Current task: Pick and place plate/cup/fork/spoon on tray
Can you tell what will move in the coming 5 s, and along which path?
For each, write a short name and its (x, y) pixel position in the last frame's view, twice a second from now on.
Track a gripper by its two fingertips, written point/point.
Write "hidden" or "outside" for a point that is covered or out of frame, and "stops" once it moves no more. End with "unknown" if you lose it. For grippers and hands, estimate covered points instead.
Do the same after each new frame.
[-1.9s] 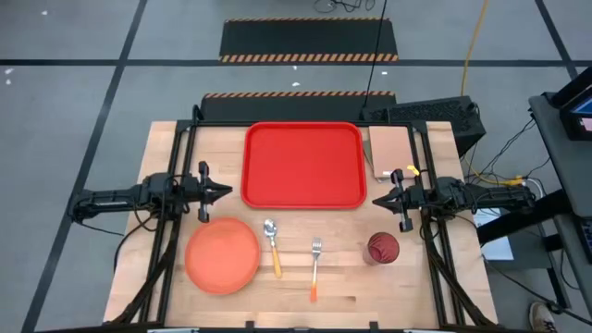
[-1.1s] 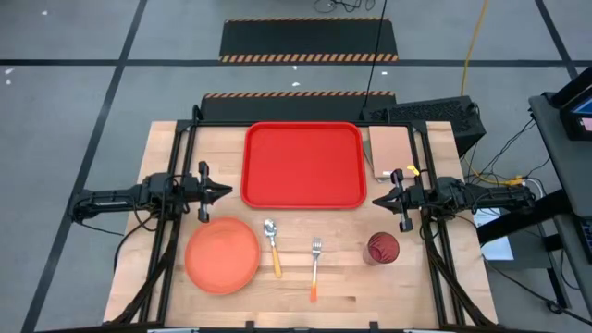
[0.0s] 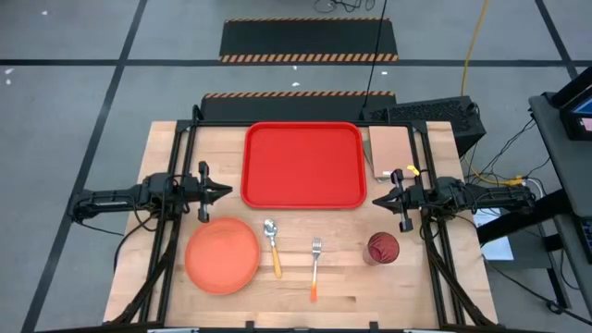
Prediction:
robot's left gripper: (233, 189)/(233, 191) (233, 189)/(233, 191) (233, 189)/(233, 191) (233, 188)/(233, 191) (232, 188)/(232, 190) (232, 188)/(232, 190) (232, 188)/(232, 190) (232, 186)/(232, 188) (232, 186)/(232, 188) (231, 179)/(231, 181) (229, 175)/(229, 177)
robot's right gripper: (372, 204)/(372, 204) (372, 204)/(372, 204) (372, 204)/(372, 204) (376, 200)/(376, 200) (395, 191)/(395, 191) (372, 186)/(372, 186) (366, 204)/(366, 204) (373, 224)/(373, 224) (380, 247)/(380, 247) (386, 261)/(386, 254) (385, 267)/(385, 254)

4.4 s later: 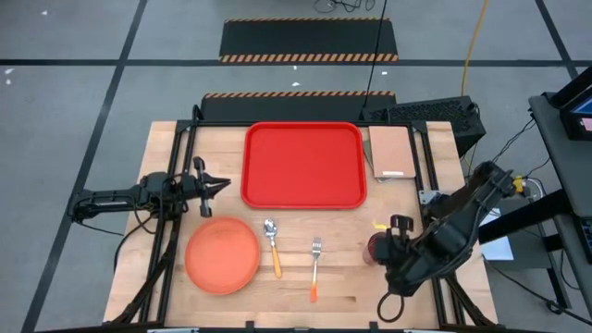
translucent red cup: (381, 249) (381, 249) (381, 249) (369, 226) (357, 204) (350, 174) (345, 140) (347, 135) (349, 130) stops
robot's left gripper: (231, 181)/(231, 183) (230, 177)/(230, 179) (227, 172)/(227, 174) stops
robot's right gripper: (385, 259)/(385, 253) (385, 266)/(385, 254) (387, 263)/(387, 252) (382, 252)/(382, 251) (369, 220)/(369, 220) (354, 173)/(354, 173) (349, 143)/(349, 143) (350, 128)/(350, 128) (349, 132)/(349, 132) (350, 131)/(350, 130) (347, 130)/(348, 126)

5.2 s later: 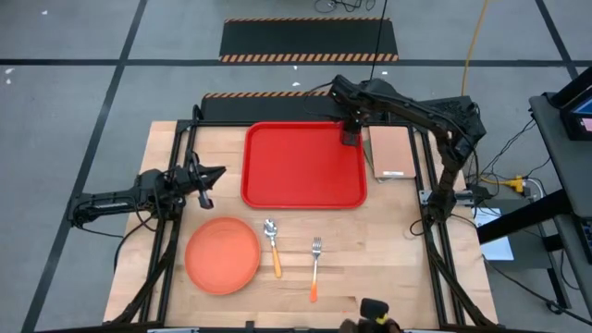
orange plate: (222, 255) (222, 255) (222, 255) (222, 255) (222, 255) (222, 255) (222, 255) (223, 247) (242, 238) (267, 208) (290, 180)
robot's left gripper: (226, 168)/(226, 170) (214, 167)/(214, 170) (237, 197)/(236, 199) (251, 255)/(250, 257) (231, 297)/(230, 299) (224, 287)/(224, 296) (225, 283)/(224, 296) (224, 281)/(224, 281) (234, 274)/(234, 275) (258, 243)/(258, 243) (284, 211)/(284, 212)
robot's right gripper: (347, 128)/(348, 123) (345, 134)/(349, 126) (338, 201)/(340, 192) (346, 252)/(346, 243) (344, 248)/(344, 238) (340, 237)/(340, 228) (340, 237)/(340, 228) (340, 238)/(341, 228) (340, 237)/(340, 228) (341, 238)/(341, 229) (346, 239)/(347, 230)

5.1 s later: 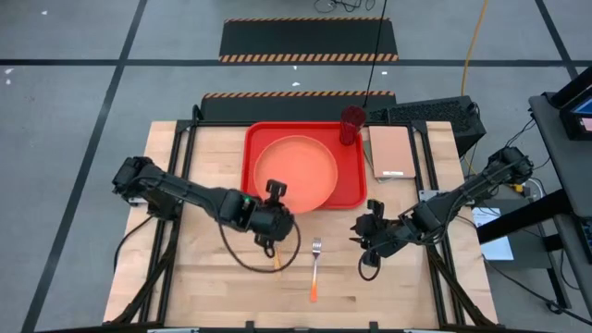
orange plate: (295, 175) (308, 167) (315, 165) (320, 164) (326, 163) (324, 163) stops
robot's left gripper: (288, 209)/(288, 210) (301, 200)/(301, 201) (309, 194)/(309, 195) (314, 195)/(313, 196) (318, 192)/(318, 193) (314, 191)/(314, 192) (313, 192)/(313, 194) (315, 187)/(314, 193) (316, 183)/(317, 192) (309, 204)/(308, 213) (296, 231)/(296, 241)
robot's right gripper: (349, 239)/(350, 230) (351, 242)/(352, 233) (351, 242)/(352, 233) (351, 242)/(352, 233) (354, 247)/(355, 238) (355, 247)/(356, 238) (355, 247)/(355, 239) (355, 247)/(355, 239) (355, 247)/(355, 239) (348, 245)/(350, 238) (340, 267)/(342, 260)

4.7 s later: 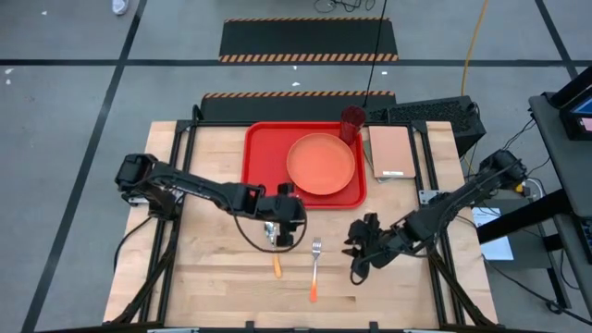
fork with orange handle: (315, 269) (315, 269) (315, 269) (315, 269) (315, 269) (315, 269) (315, 269) (315, 265) (317, 258) (317, 242) (313, 225)
robot's left gripper: (305, 213)/(305, 223) (288, 244)/(288, 254) (276, 269)/(276, 279) (271, 279)/(272, 290) (272, 278)/(273, 289) (272, 278)/(273, 289) (272, 278)/(273, 289) (272, 278)/(273, 289) (277, 271)/(277, 282) (279, 267)/(279, 277) (290, 249)/(293, 259)
robot's right gripper: (341, 252)/(344, 244) (338, 278)/(341, 271) (332, 287)/(336, 282) (318, 280)/(322, 275) (313, 284)/(317, 277) (308, 284)/(314, 276) (309, 269)/(316, 263) (310, 265)/(315, 259) (312, 255)/(313, 255) (316, 241)/(316, 241) (310, 220)/(310, 219)

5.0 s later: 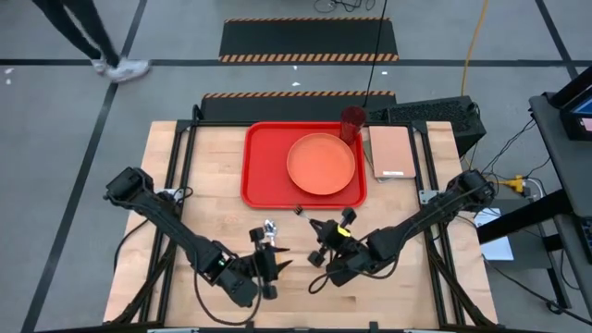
fork with orange handle: (313, 225) (302, 223) (307, 230) (313, 236) (315, 241) (315, 245) (315, 249) (312, 250) (309, 252) (307, 249) (307, 240)
robot's left gripper: (290, 249)/(293, 259) (303, 243)/(305, 253) (308, 256)/(310, 271) (321, 243)/(328, 268) (331, 239)/(336, 257) (335, 245)/(336, 251) (324, 252)/(324, 253) (305, 261)/(305, 261) (307, 260)/(307, 261) (309, 259)/(309, 261) (305, 248)/(306, 261)
robot's right gripper: (310, 220)/(310, 219) (301, 220)/(301, 220) (314, 236)/(314, 235) (317, 239)/(317, 239) (316, 235)/(316, 235) (316, 235)/(316, 235) (316, 247)/(317, 243) (301, 260)/(304, 245) (301, 256)/(303, 246) (302, 251)/(302, 251) (305, 242)/(305, 242)

